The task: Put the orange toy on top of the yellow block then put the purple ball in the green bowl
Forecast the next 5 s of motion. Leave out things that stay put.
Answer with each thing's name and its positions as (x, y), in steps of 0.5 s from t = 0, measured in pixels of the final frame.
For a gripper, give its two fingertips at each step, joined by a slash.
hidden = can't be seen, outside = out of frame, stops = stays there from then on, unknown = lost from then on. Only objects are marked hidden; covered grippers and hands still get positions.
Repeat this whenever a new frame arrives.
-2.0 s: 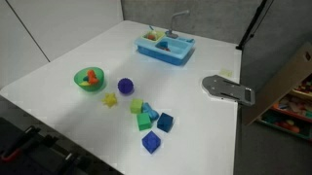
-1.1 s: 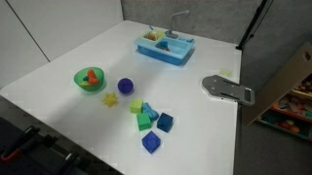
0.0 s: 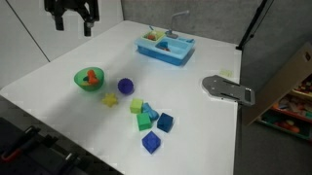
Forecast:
gripper: (86, 36)/(61, 31) (91, 45)/(67, 40) (88, 51)/(64, 47) (92, 55)/(70, 56) (96, 53)/(77, 54) (92, 58)/(73, 56) (93, 61)/(74, 59) (95, 68)/(77, 67) (97, 73)/(78, 72) (95, 76)/(80, 76) (92, 75)/(85, 75)

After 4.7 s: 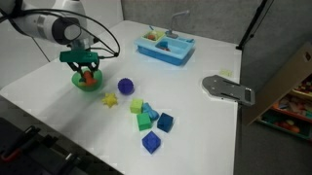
orange toy: (89, 78) (92, 69) (94, 60) (109, 60) (125, 70) (133, 79) (132, 82) (131, 85) (133, 88) (135, 92) (135, 95)
gripper: (93, 77)/(83, 77) (91, 71)/(85, 71) (93, 57)/(88, 57) (109, 56)/(105, 55) (127, 67)/(122, 66) (137, 79)/(132, 77) (134, 80)/(130, 79) (134, 82)/(131, 81) (135, 84)/(132, 83) (137, 89)/(134, 88) (136, 91)/(133, 91)

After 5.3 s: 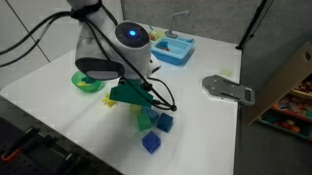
purple ball: hidden hidden (126, 86) (126, 86) (126, 86) (126, 86) (126, 86) (127, 84) (128, 80) (125, 76) (117, 69)
gripper: (138, 92)/(133, 91) (144, 91)/(128, 88) (142, 86)/(123, 83) (132, 82)/(114, 80) (132, 78)/(114, 77) (134, 79)/(117, 79) (134, 83)/(119, 81) (134, 83)/(121, 81) (133, 81)/(123, 79) (131, 72)/(123, 71) (122, 66)/(113, 65)

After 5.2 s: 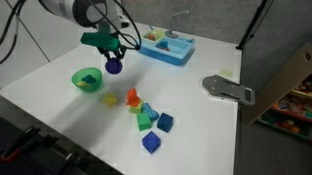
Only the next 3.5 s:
purple ball: (114, 66) (112, 65) (103, 68) (94, 72) (89, 76) stops
gripper: (118, 63)/(110, 61) (117, 62)/(108, 60) (107, 61)/(98, 59) (96, 67)/(87, 66) (96, 69)/(79, 66) (96, 55)/(77, 51) (103, 40)/(84, 36) (91, 28)/(71, 23)

